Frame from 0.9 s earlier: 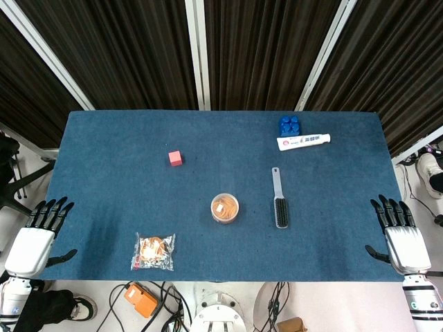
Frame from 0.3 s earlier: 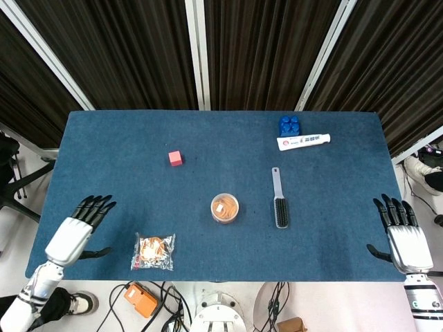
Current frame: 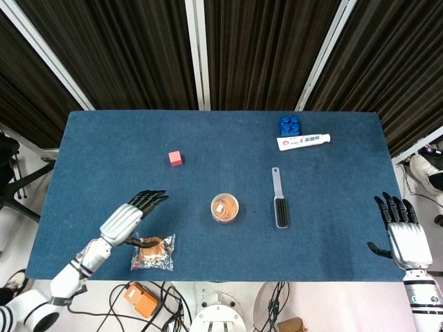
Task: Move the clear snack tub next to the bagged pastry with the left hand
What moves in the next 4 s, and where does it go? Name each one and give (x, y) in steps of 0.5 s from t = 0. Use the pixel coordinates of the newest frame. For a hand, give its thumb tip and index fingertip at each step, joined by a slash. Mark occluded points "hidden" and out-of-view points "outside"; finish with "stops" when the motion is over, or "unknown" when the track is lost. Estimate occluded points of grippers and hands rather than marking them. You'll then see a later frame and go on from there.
clear snack tub: (225, 208) (225, 208) (225, 208) (224, 206) (170, 207) (148, 216) (145, 221) stops
left robot hand: (159, 243)/(168, 196) (207, 232)/(218, 186) (220, 225)/(229, 190) (226, 220)/(233, 190) (171, 224)/(178, 190) (151, 231)/(153, 199) (149, 236)/(149, 203) (130, 239)/(130, 193) (78, 243)/(69, 197)
right robot hand: (368, 243)/(375, 196) (376, 237)/(387, 191) (379, 237)/(393, 190) (382, 237)/(396, 190) (380, 238)/(393, 191) (379, 238)/(393, 192) (379, 238)/(393, 192) (377, 239)/(390, 193) (370, 243)/(380, 196)

